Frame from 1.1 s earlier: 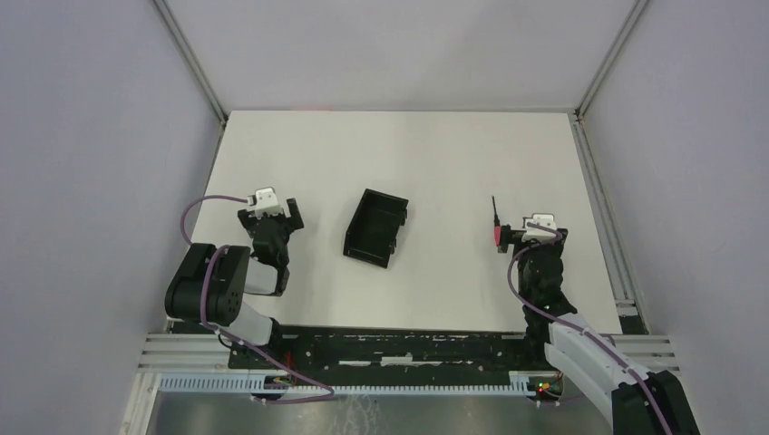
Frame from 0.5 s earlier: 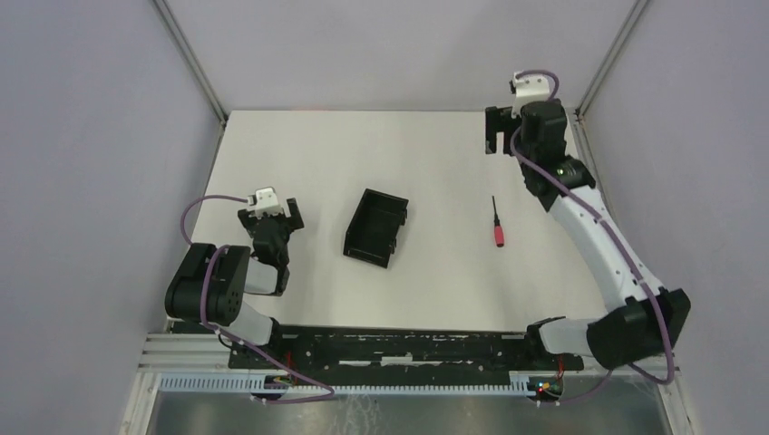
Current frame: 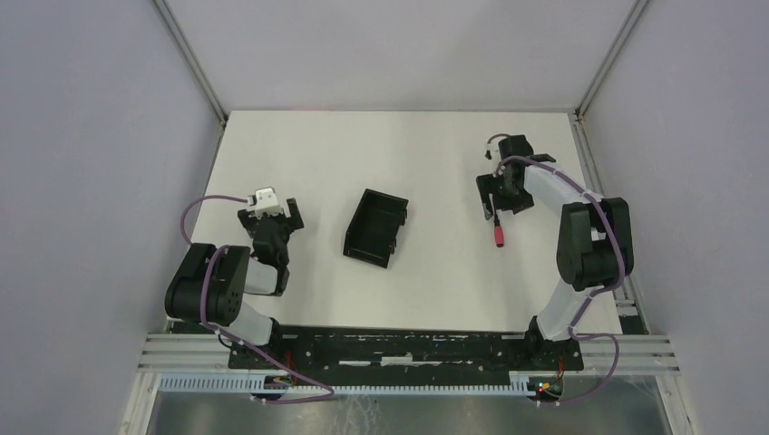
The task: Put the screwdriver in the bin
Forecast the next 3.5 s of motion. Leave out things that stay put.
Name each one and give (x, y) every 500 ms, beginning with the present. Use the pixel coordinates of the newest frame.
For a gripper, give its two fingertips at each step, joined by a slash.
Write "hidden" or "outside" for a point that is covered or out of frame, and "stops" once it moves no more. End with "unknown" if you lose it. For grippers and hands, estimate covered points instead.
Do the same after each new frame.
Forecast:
red-handled screwdriver: (497, 224) (498, 216) (464, 188) (377, 196) (376, 226) (373, 232) stops
robot's right gripper: (487, 216)/(512, 211) (497, 222)/(497, 222) (496, 187)/(496, 187) (376, 202)/(376, 202) (374, 228)/(381, 226) (366, 209)/(379, 205) (400, 164)/(434, 155) (478, 207)/(513, 199)

